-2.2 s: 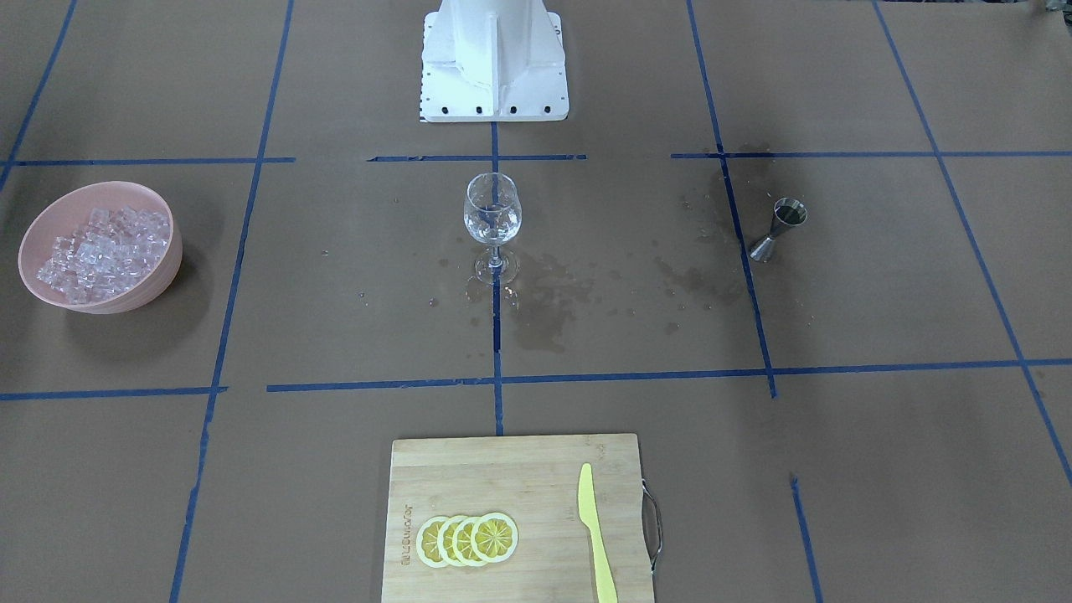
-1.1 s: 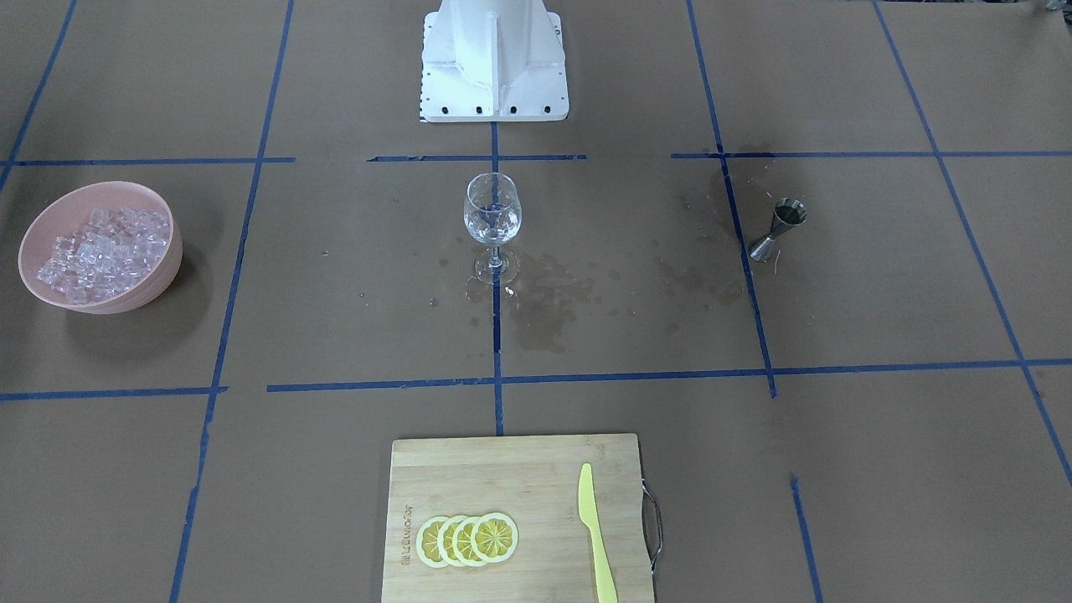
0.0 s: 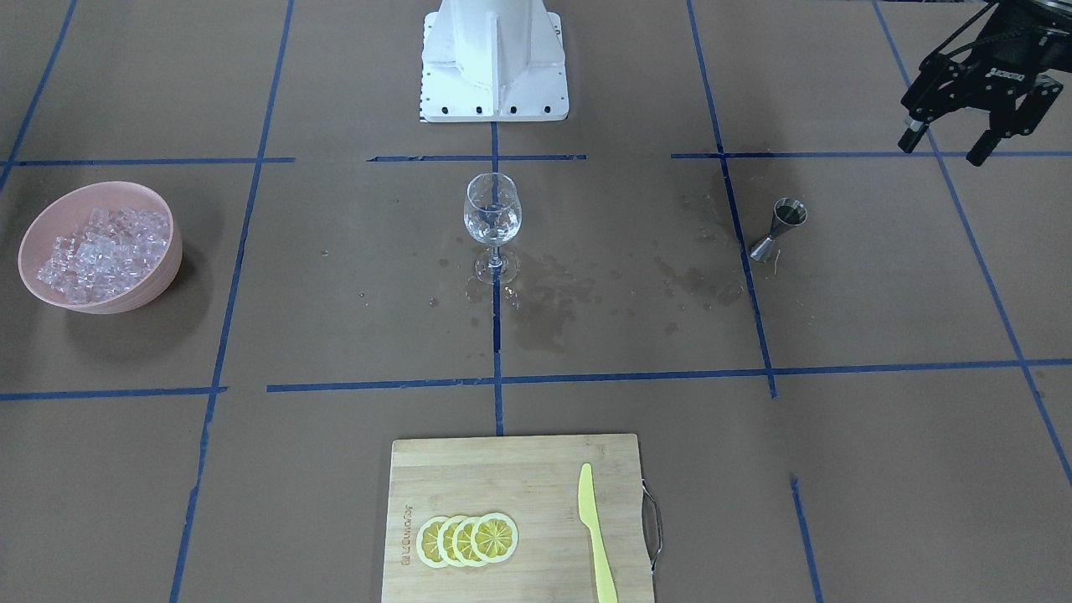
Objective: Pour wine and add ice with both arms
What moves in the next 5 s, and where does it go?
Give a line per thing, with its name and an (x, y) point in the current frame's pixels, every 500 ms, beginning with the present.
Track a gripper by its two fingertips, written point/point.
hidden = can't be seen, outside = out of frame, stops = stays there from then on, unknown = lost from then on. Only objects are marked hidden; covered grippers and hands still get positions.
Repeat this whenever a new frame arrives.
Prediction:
robot's left gripper: (968, 163)/(904, 151) (892, 149)/(833, 142) (836, 149)/(783, 151) (817, 150)/(765, 154) (819, 179)/(767, 186) (803, 203)/(751, 209) (794, 219)/(742, 226) (789, 225)/(738, 232) (797, 231)/(747, 238) (800, 236)/(755, 243) (794, 240)/(757, 246)

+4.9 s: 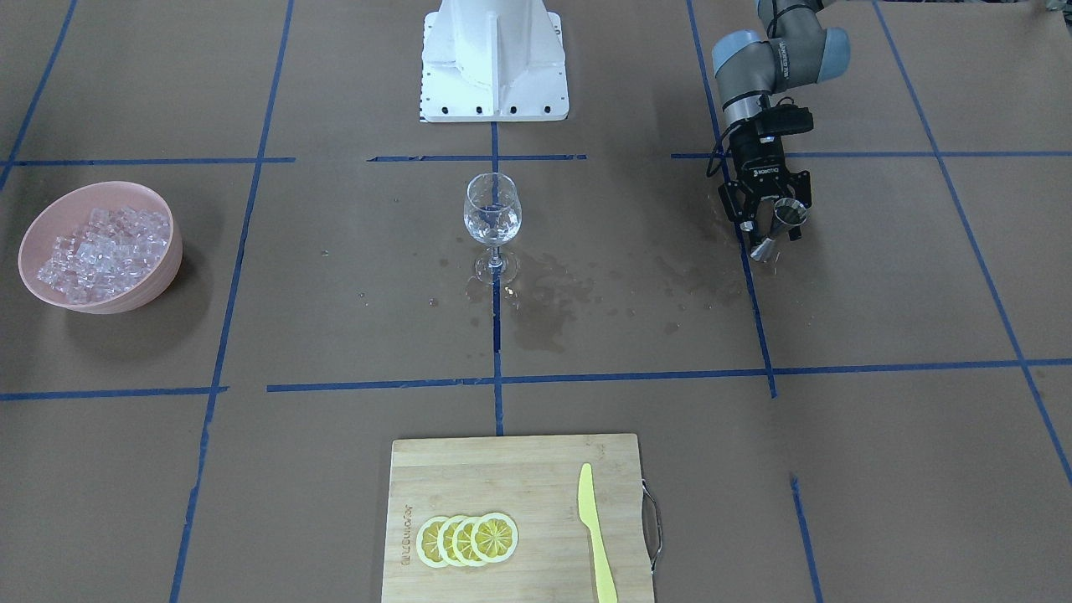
steel jigger: (777, 230) (778, 229) (778, 228) (779, 228) (787, 225) (784, 219) (779, 213) (774, 206) (758, 195) (737, 183) (691, 168)
robot's left gripper: (797, 239)/(757, 245) (791, 243)/(759, 247) (789, 246)/(767, 249) (784, 247)/(772, 249) (793, 247)/(780, 249) (796, 242)/(783, 243) (794, 235)/(780, 235) (784, 232)/(769, 233) (768, 226)/(752, 226) (744, 211)/(727, 211) (695, 198)/(677, 197)

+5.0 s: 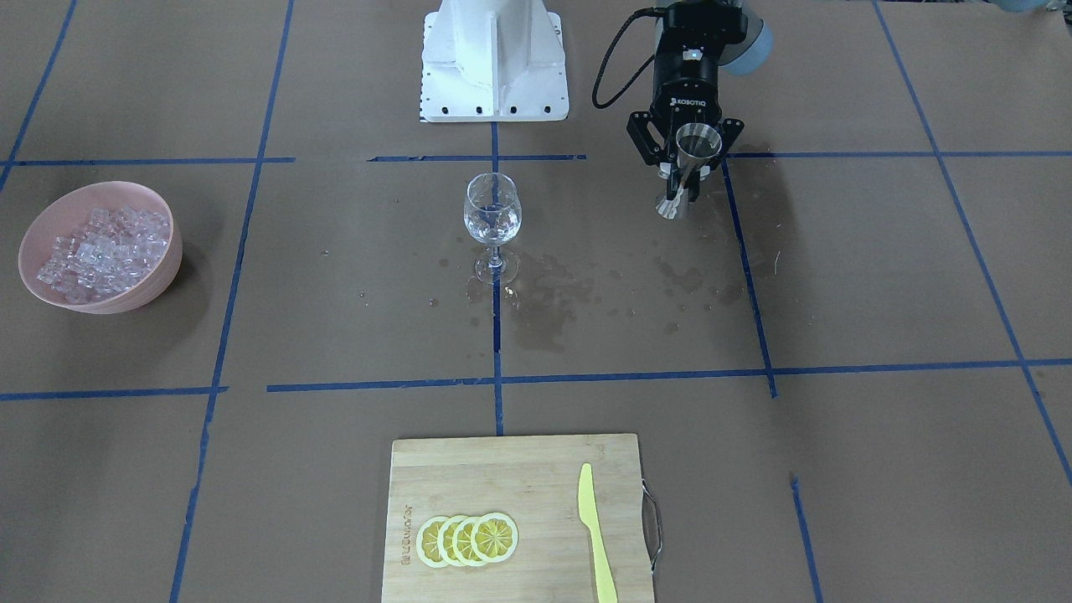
steel jigger: (688, 168) (649, 158) (620, 148) (592, 137) (570, 133) (560, 138) (549, 143) (547, 154) (546, 165) stops
robot's left gripper: (693, 198)/(676, 196) (656, 188)/(639, 187) (626, 182)/(609, 181) (599, 171)/(582, 170) (577, 161)/(561, 159) (564, 168)/(549, 167) (560, 171)/(546, 172) (556, 177)/(544, 179) (557, 186)/(546, 189) (558, 201)/(548, 205) (556, 199)/(548, 204)

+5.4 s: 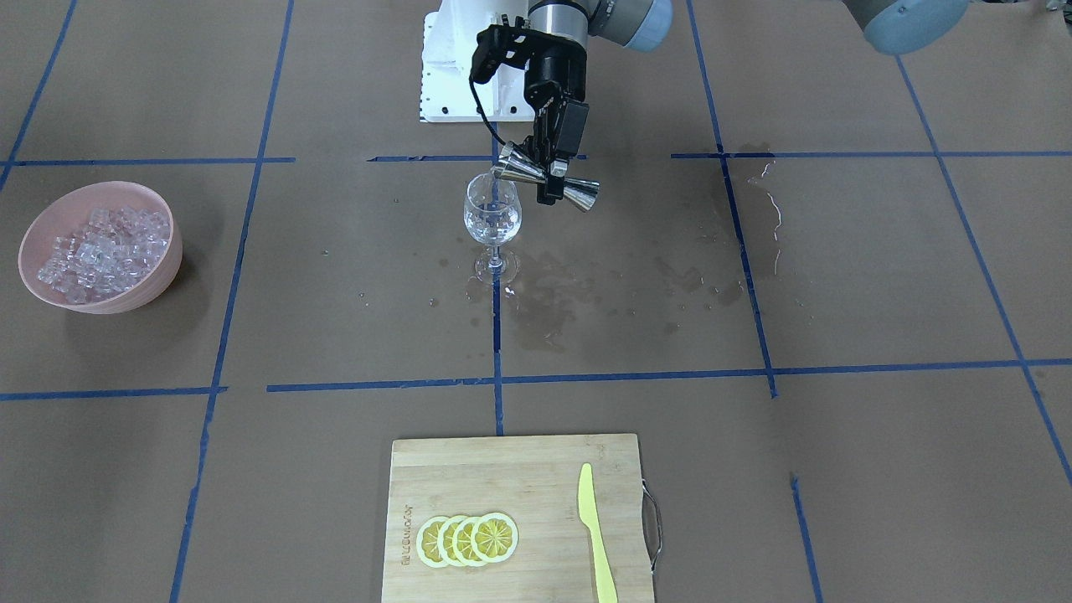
steel jigger: (546, 176) (545, 172) (543, 168) (542, 164) (541, 158) (544, 149) (563, 158) (583, 166) (640, 173) (741, 176) (832, 160)
robot's left gripper: (555, 197)/(548, 202) (553, 191)/(549, 197) (551, 186)/(549, 192) (548, 184)/(548, 190) (548, 178)/(545, 184) (552, 173)/(543, 178) (565, 176)/(550, 178) (578, 188)/(563, 188) (635, 211)/(619, 209) (746, 207)/(728, 206) (836, 195)/(818, 192)
robot's right gripper: outside outside outside outside outside outside outside (3, 221)/outside (8, 219)/outside (22, 220)/outside (61, 223)/outside

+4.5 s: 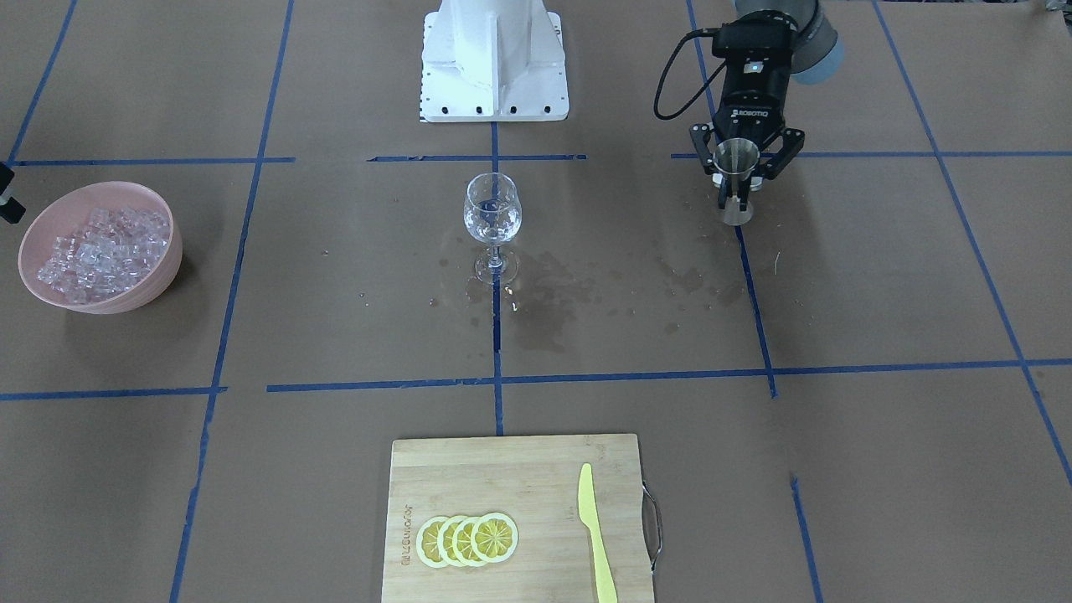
steel jigger: (735, 178) (825, 162) (894, 150) (918, 148) (942, 146) (942, 146) (937, 146) (934, 147) (932, 150) (925, 158) (908, 173)
clear ice cube: (84, 243) (84, 243) (84, 243) (84, 243) (84, 243) (84, 243) (84, 243) (84, 242) (84, 240) (85, 235) (89, 222)
robot's left gripper: (739, 208)/(722, 207) (829, 196)/(811, 194) (900, 182)/(881, 180) (939, 181)/(921, 179) (942, 178)/(924, 176) (934, 178)/(917, 175) (928, 179)/(911, 175) (925, 179)/(907, 176) (923, 180)/(906, 177) (926, 193)/(910, 190) (935, 216)/(920, 214)
robot's right gripper: (20, 220)/outside (57, 222)/outside (98, 226)/(28, 228) (110, 235)/(40, 236) (117, 251)/(50, 254) (132, 250)/(71, 253) (126, 252)/(71, 254) (121, 254)/(77, 255) (109, 253)/(94, 253) (102, 240)/(87, 241) (108, 225)/(92, 227)

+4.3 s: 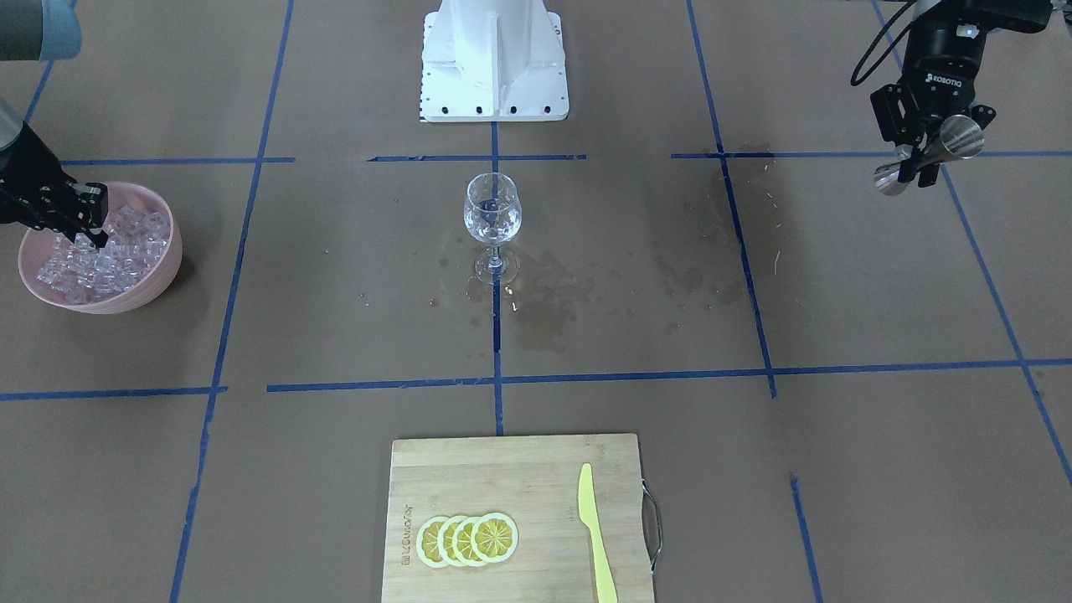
steel jigger: (931, 152) (914, 168) (897, 183) (869, 196) (832, 207) (795, 217) (787, 222) (784, 224) (783, 225) stops
clear ice cube: (84, 240) (88, 226) (92, 213) (99, 202) (110, 193) (120, 184) stops
robot's left gripper: (924, 186)/(907, 182) (931, 210)/(916, 207) (910, 218)/(897, 216) (864, 220)/(851, 219) (828, 235)/(815, 234) (800, 240)/(787, 240) (787, 244)/(775, 244) (787, 245)/(775, 245) (787, 245)/(774, 245) (792, 245)/(768, 245) (805, 239)/(754, 240)
robot's right gripper: (105, 245)/(89, 246) (105, 231)/(89, 233) (111, 215)/(95, 218) (120, 202)/(105, 204) (134, 190)/(119, 193) (143, 188)/(128, 192) stops

